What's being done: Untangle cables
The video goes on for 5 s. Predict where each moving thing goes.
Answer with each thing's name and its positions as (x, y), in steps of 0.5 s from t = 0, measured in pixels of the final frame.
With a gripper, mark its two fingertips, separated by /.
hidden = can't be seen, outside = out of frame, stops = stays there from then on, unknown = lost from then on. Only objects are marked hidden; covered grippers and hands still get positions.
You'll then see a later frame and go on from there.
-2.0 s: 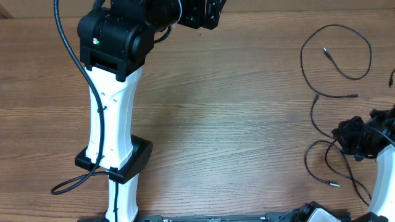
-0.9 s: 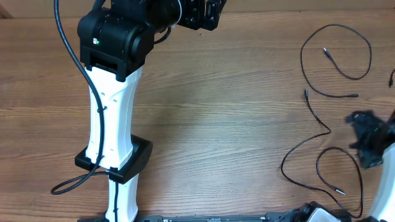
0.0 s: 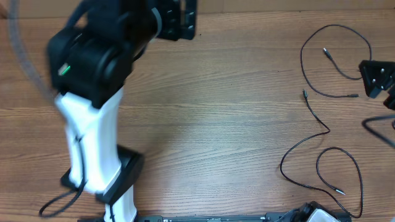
robot's left gripper: outside/(195, 5) (93, 21)/(153, 17) (106, 35)/(173, 33) (75, 51)/(153, 47) (34, 56)/(119, 50) (52, 42)/(136, 61) outside outside outside outside outside/(52, 22)
robot's right gripper: (362, 64)/(394, 75) (338, 79)/(374, 82) (312, 92)/(357, 88) (310, 80)/(354, 79) (307, 73)/(349, 73) (305, 71)/(347, 71) (303, 71)/(345, 71) (304, 60)/(346, 60) (305, 57)/(347, 56) (304, 57)/(346, 57) (302, 57)/(343, 56)

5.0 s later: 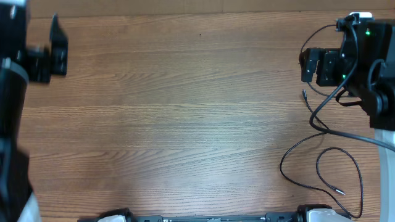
robot's left gripper: outside/(52, 22) outside/(50, 90) (58, 119)/(100, 114) (79, 123)/(114, 117) (82, 124)/(116, 118) (83, 124)/(116, 119) (83, 124)/(116, 119) (72, 123)/(110, 116) (64, 131)/(107, 125) stops
robot's right gripper: (302, 57)/(343, 56) (284, 59)/(320, 58) (283, 59)/(318, 58) (283, 57)/(318, 56) (283, 52)/(318, 51) (283, 47)/(319, 46) (284, 45)/(319, 43) stops

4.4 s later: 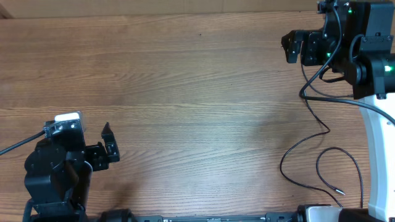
robot's left gripper: (64, 132)/(107, 125) (64, 132)/(107, 125) (64, 132)/(107, 126) (64, 132)/(107, 126) (64, 132)/(107, 126) (64, 132)/(107, 126) (64, 132)/(107, 126) (64, 132)/(107, 126) (64, 132)/(107, 126) (64, 132)/(107, 126) (44, 96)/(93, 90)
robot's right gripper: (284, 41)/(320, 39) (284, 43)/(320, 41) (284, 20)/(321, 17) (315, 26)/(367, 14) (290, 99)/(326, 92) (293, 115)/(329, 109) (294, 121)/(329, 113) (293, 122)/(321, 124) stops

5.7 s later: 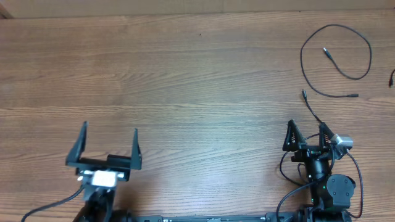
robot's left gripper: (90, 120)/(135, 127) (114, 122)/(148, 131) (104, 130)/(137, 129) stops
robot's right gripper: (292, 122)/(320, 124) (292, 122)/(320, 124) (292, 122)/(320, 124) (292, 122)/(320, 124) (292, 122)/(320, 124) (292, 122)/(320, 124) (292, 122)/(320, 124) (296, 121)/(326, 124) (304, 120)/(336, 126) (304, 120)/(336, 126) unknown

